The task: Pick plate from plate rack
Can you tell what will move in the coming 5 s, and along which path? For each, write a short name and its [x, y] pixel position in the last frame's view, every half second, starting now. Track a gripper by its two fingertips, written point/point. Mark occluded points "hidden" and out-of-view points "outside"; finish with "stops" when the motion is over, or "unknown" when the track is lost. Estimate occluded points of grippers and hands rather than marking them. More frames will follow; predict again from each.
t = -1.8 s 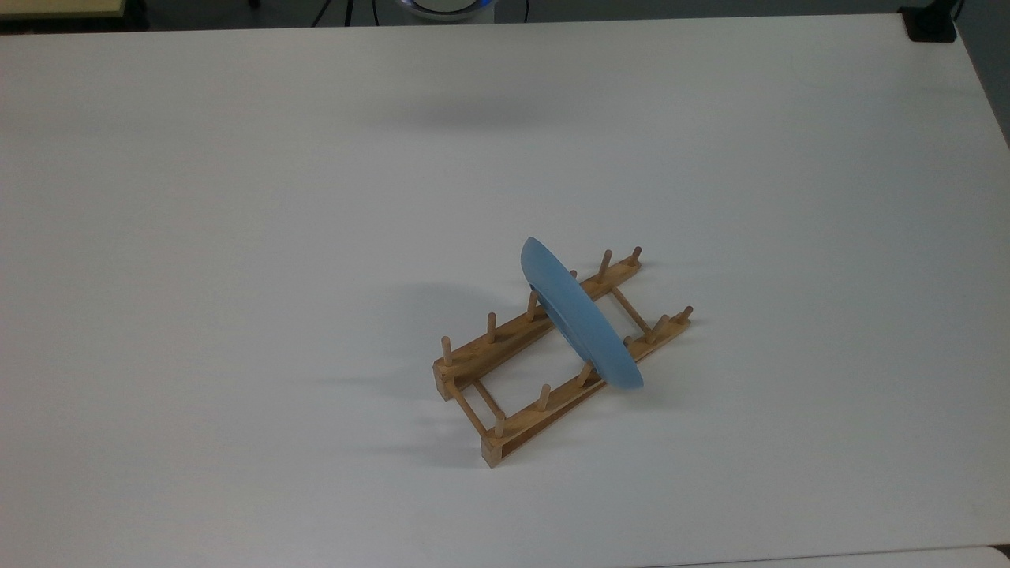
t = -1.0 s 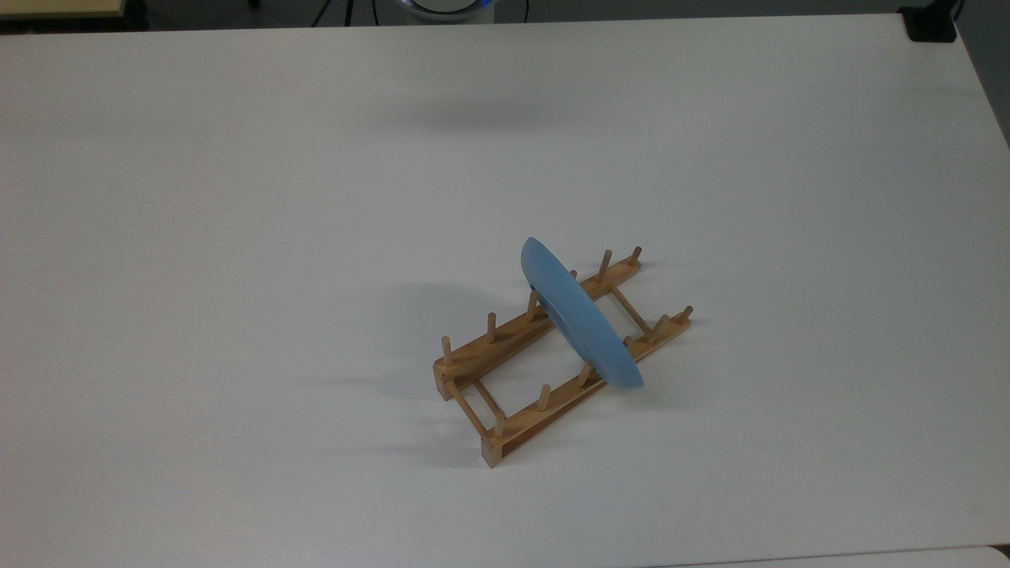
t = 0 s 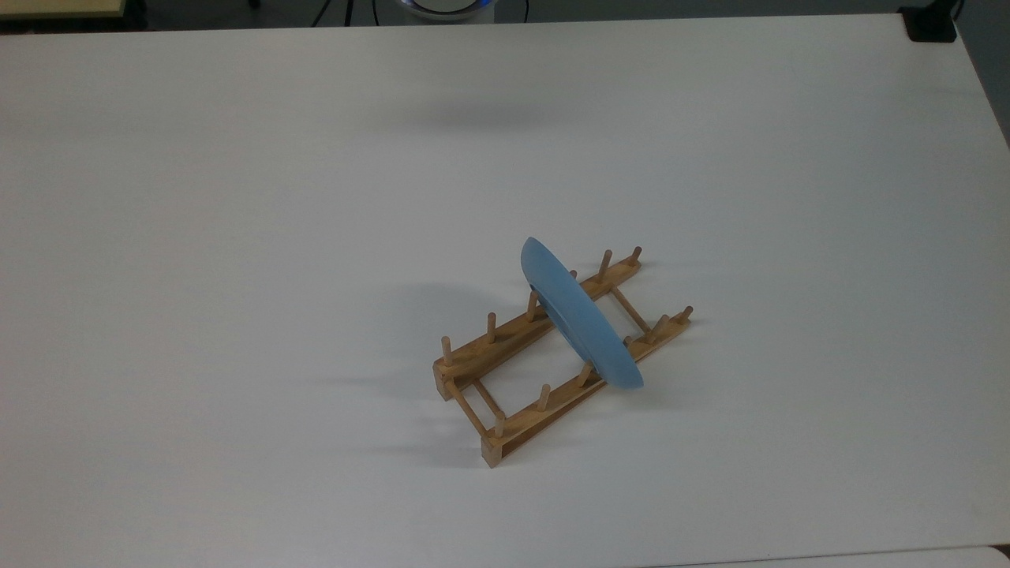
gripper: outside outside [297, 5]/outside [387, 111]/[485, 98] [455, 187]/[549, 176] [477, 212]/[569, 199] [487, 238]/[578, 226] [497, 243]/[586, 232] [523, 268]/[590, 263] [533, 270]/[583, 266] [536, 273]/[566, 270]

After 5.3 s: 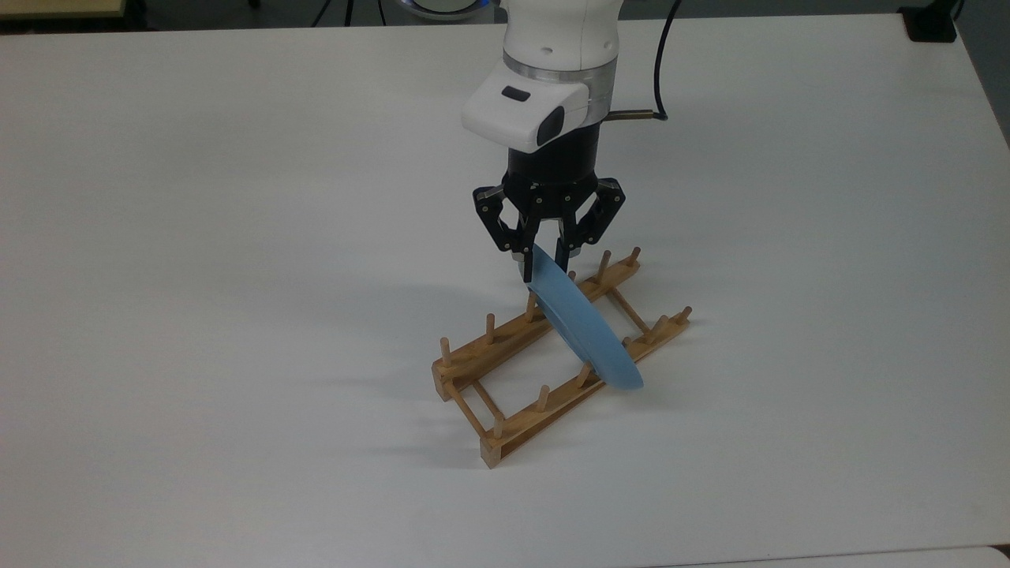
blue plate: [582, 317] [593, 333] [602, 327] [619, 303] [585, 259] [484, 177] [434, 131] [411, 148] [413, 170] [409, 178] [401, 181]
wooden plate rack: [560, 358] [576, 372] [582, 370] [617, 352] stops
gripper: [526, 279]/[559, 277] [534, 282]/[546, 282] [537, 279]/[549, 278] [536, 260]/[544, 260] [507, 230]/[514, 229] [395, 143]/[403, 142] [353, 125]/[361, 123] [336, 155]/[342, 152] [344, 171]/[349, 169] [327, 173]/[355, 163] [301, 167]/[362, 145]

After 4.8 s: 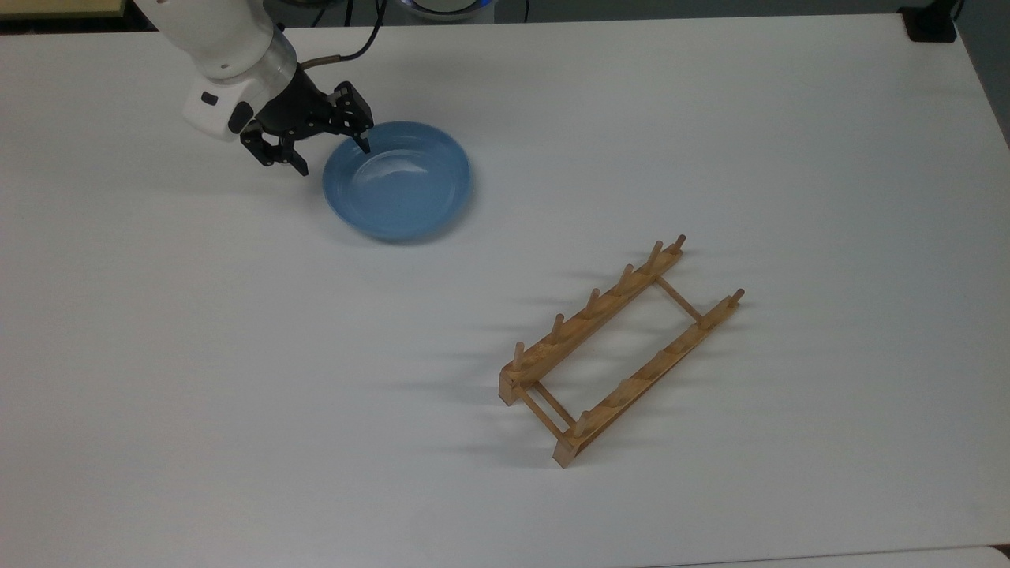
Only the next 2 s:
gripper: [309, 174]/[364, 154] [278, 125]/[347, 111] [281, 51]/[356, 57] outside/[339, 9] outside/[360, 7]

